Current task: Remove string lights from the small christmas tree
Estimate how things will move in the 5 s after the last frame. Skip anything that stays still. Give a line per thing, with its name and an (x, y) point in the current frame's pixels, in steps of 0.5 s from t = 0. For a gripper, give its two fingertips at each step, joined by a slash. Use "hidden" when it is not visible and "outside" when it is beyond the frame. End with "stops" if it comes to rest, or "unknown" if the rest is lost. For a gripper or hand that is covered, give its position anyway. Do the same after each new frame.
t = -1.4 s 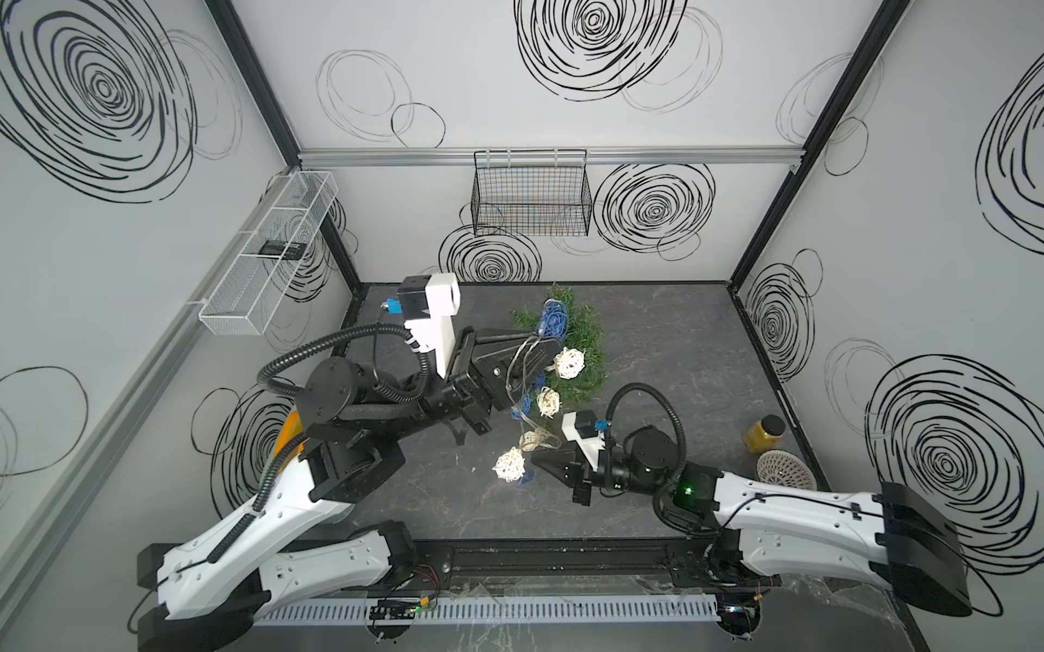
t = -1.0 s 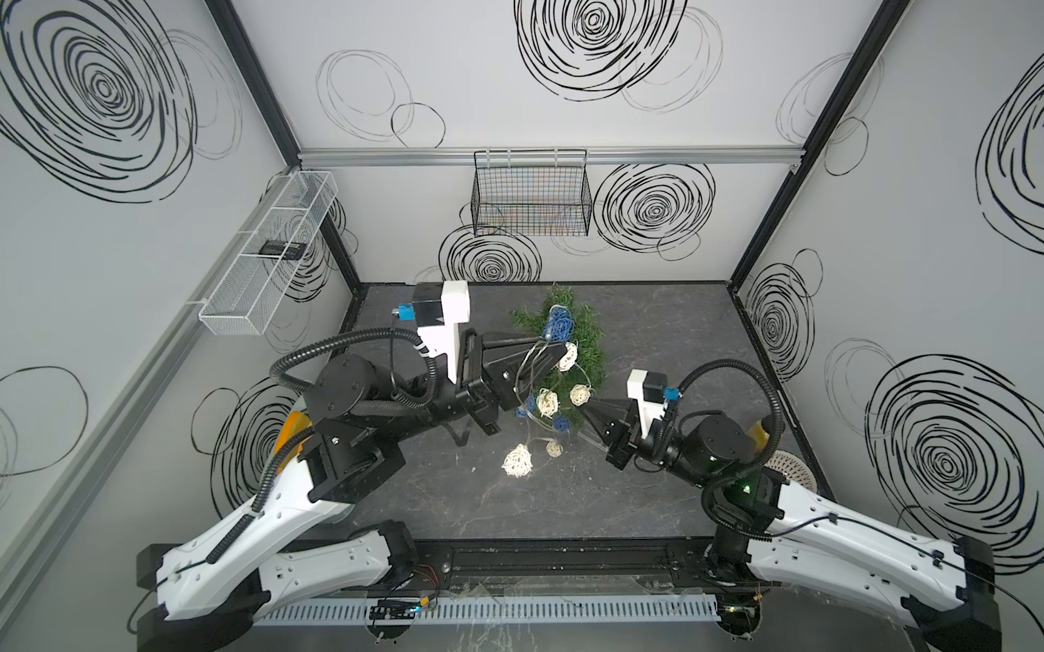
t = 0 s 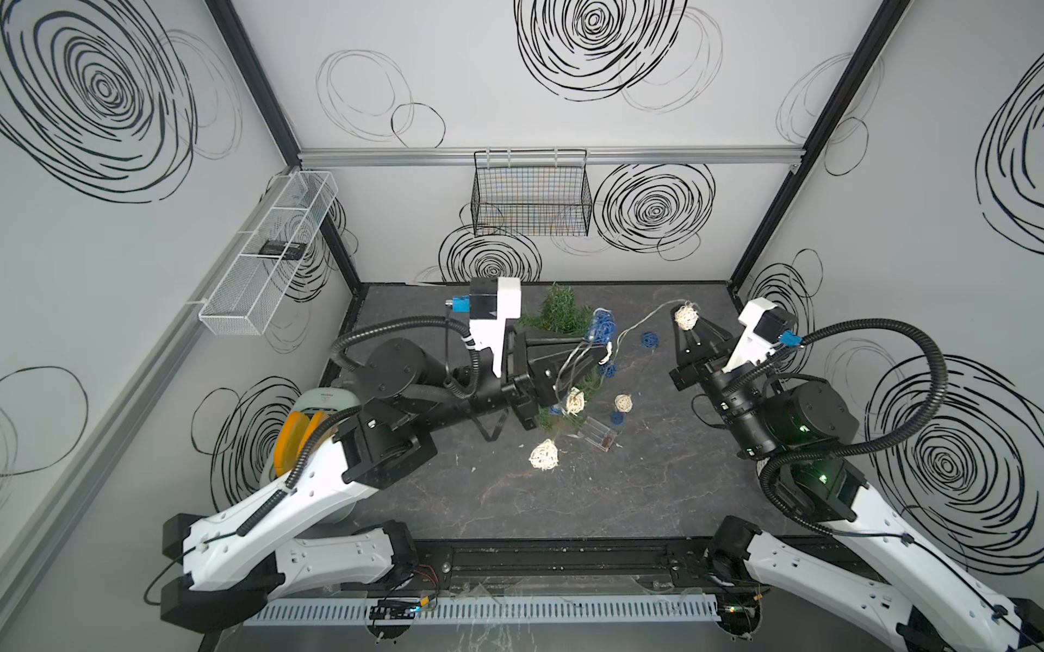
string lights with blue and white balls: (599, 386) (650, 410) (646, 408) (653, 416) (657, 427) stops
robot's left gripper: (604, 344)/(606, 349) (689, 365)/(693, 369) (680, 333)/(684, 335) (681, 320)/(686, 322) (674, 371)/(717, 393) (682, 382)/(730, 418) (443, 253)/(490, 255) (399, 352)/(439, 346) (406, 371)/(445, 369) stops
robot's right gripper: (672, 308)/(674, 308) (678, 360)/(680, 360) (670, 385)/(692, 397) (707, 386)/(727, 404) (754, 375)/(774, 394) (718, 353)/(749, 374) (694, 321)/(729, 341) (702, 316)/(733, 340) (705, 318)/(736, 342) (701, 332)/(738, 349) (683, 371)/(723, 380)

